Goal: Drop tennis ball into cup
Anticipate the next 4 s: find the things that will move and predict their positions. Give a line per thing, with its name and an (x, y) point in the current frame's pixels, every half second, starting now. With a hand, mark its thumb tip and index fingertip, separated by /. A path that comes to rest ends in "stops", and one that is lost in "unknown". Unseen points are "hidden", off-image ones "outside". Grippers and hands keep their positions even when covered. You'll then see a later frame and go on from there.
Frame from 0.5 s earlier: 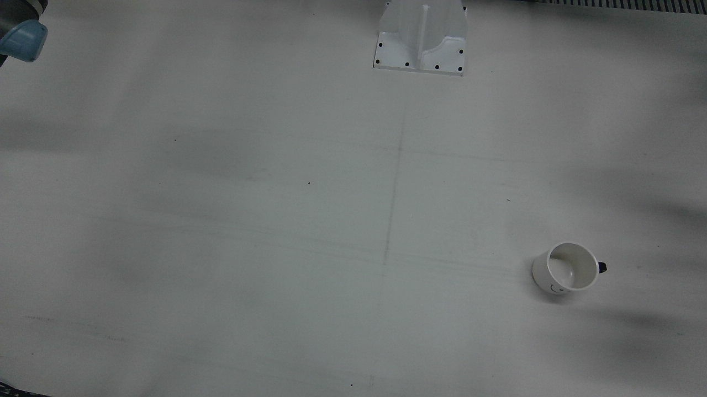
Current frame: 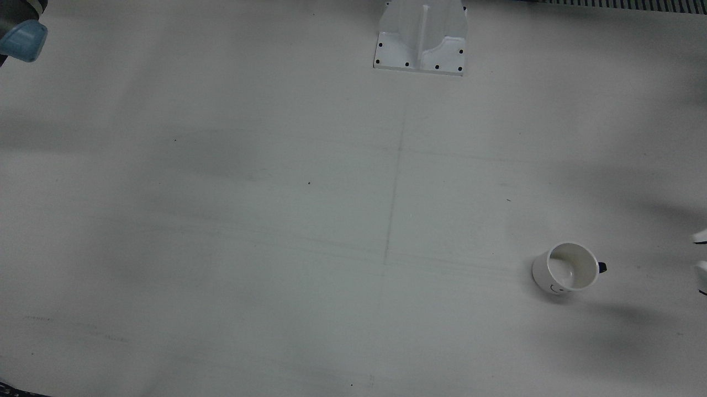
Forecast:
yellow tennis ball: hidden hidden (699, 245) (675, 244) (656, 245) (641, 246) (623, 249) (597, 258) (571, 266)
white robot hand: (693, 238)/(697, 265) (674, 232)/(677, 256) (656, 226)/(657, 247) (628, 220)/(626, 241) (614, 222)/(607, 245) (605, 224)/(593, 251) (598, 226)/(582, 256) outside outside

